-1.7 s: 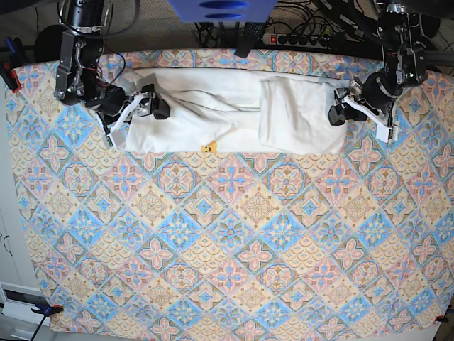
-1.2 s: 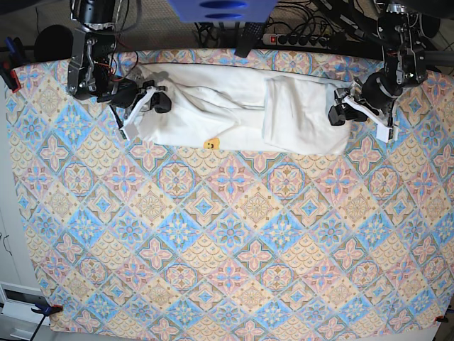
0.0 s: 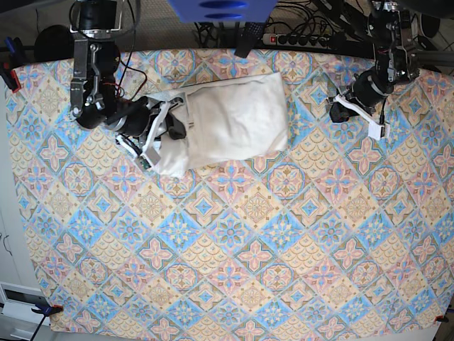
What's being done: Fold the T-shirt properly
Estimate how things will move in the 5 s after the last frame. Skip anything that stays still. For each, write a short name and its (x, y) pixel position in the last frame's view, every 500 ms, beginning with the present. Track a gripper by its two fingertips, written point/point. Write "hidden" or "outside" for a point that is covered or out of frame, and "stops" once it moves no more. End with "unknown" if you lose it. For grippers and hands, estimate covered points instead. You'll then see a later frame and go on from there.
white T-shirt: (223, 122) (232, 120) (236, 121) (233, 123) (231, 125) (231, 121) (234, 119) (237, 119) (238, 119) (238, 119) (240, 122)
robot's left gripper: (333, 117)/(331, 117) (308, 111)/(307, 111) (284, 130)/(282, 130) (266, 141)/(265, 141) (294, 136)/(293, 137) (305, 125)/(304, 125) (296, 122)/(295, 122) (312, 118)/(283, 106) (300, 126)/(271, 113) (289, 128)/(263, 117) (275, 137)/(273, 136)
robot's right gripper: (180, 125)/(178, 127) (208, 119)/(206, 121) (232, 121)/(230, 124) (241, 133)/(240, 136) (245, 98)/(239, 113) (245, 121)/(237, 138) (229, 136)/(219, 152) (228, 128)/(220, 144) (230, 130)/(222, 147) stops

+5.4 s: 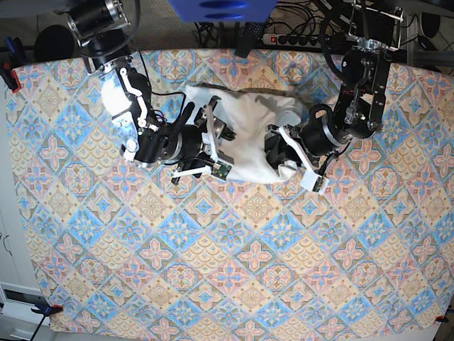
white T-shirt: (246, 133) (248, 142) (248, 142) (247, 142) (246, 142) (247, 140) (247, 137) (251, 136) stops
robot's left gripper: (270, 162)/(269, 161) (270, 180)/(268, 180) (301, 165)/(280, 160) (305, 143)/(278, 139) (275, 131)/(274, 131) (259, 128)/(258, 128) (271, 106)/(270, 106) (299, 125)/(288, 123) (303, 128)/(287, 126) (250, 113)/(247, 112) (257, 115)/(254, 114)
robot's right gripper: (223, 131)/(214, 147) (215, 137)/(205, 153) (212, 139)/(202, 155) (213, 138)/(203, 154) (206, 138)/(196, 154) (207, 139)/(197, 155) (206, 139)/(196, 155) (206, 140)/(196, 156) (218, 156)/(215, 160) (228, 172)/(226, 174) (204, 158)/(202, 160)

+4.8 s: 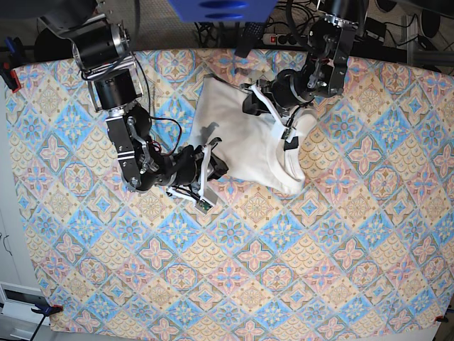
white T-shirt: (251, 136) (251, 137) (249, 139) (231, 150) (209, 152) (204, 152) stops
robot's left gripper: (252, 107)/(249, 106) (268, 118)/(265, 117) (296, 110)/(293, 109) (276, 141)/(273, 140) (242, 172)/(239, 171) (249, 186)/(245, 186) (228, 149)/(225, 148) (209, 124)/(206, 122) (227, 132)/(224, 130) (233, 131)/(230, 130) (239, 128)/(236, 127)
robot's right gripper: (219, 161)/(217, 163) (195, 162)/(193, 164) (195, 170)/(194, 172) (190, 152)/(188, 153) (143, 137)/(141, 138) (132, 144)/(130, 145) (181, 159)/(179, 161) (185, 141)/(183, 142) (179, 151)/(177, 153) (179, 119)/(177, 121) (171, 130)/(169, 131)

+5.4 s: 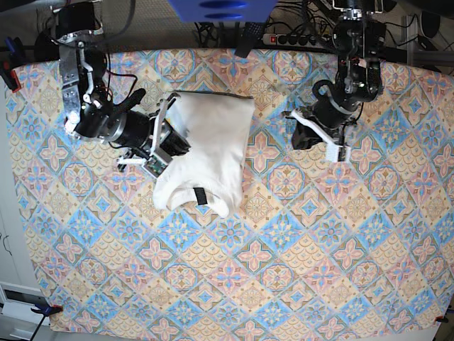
white T-shirt: (204, 152) (203, 152) (202, 152) (183, 156) (160, 160) (165, 158) (168, 156) stops
robot's left gripper: (295, 144)/(291, 144) (334, 142)/(331, 142) (337, 142)/(334, 143) (337, 143)/(334, 144) (335, 144)/(332, 144) (334, 148)/(331, 149) (326, 148)/(323, 148) (326, 146)/(323, 147) (317, 144)/(314, 145) (319, 130)/(316, 130) (364, 81)/(363, 81)
robot's right gripper: (184, 137)/(182, 140) (235, 130)/(234, 132) (247, 118)/(245, 120) (222, 123)/(222, 124) (184, 131)/(183, 131) (191, 123)/(191, 123) (206, 111)/(206, 112) (185, 124)/(185, 125) (198, 118)/(198, 118) (173, 120)/(172, 120) (108, 60)/(108, 60)

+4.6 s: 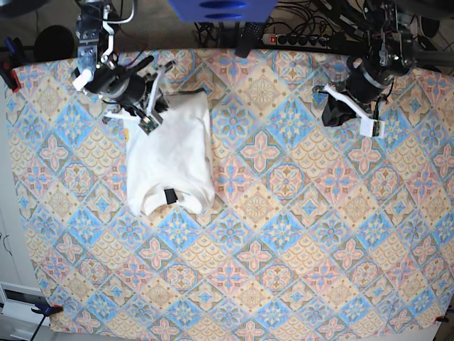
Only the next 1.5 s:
robot's left gripper: (324, 122)/(320, 121) (368, 69)/(367, 69) (369, 14)/(368, 14) outside
robot's right gripper: (161, 104)/(161, 105) (101, 53)/(100, 53) outside outside

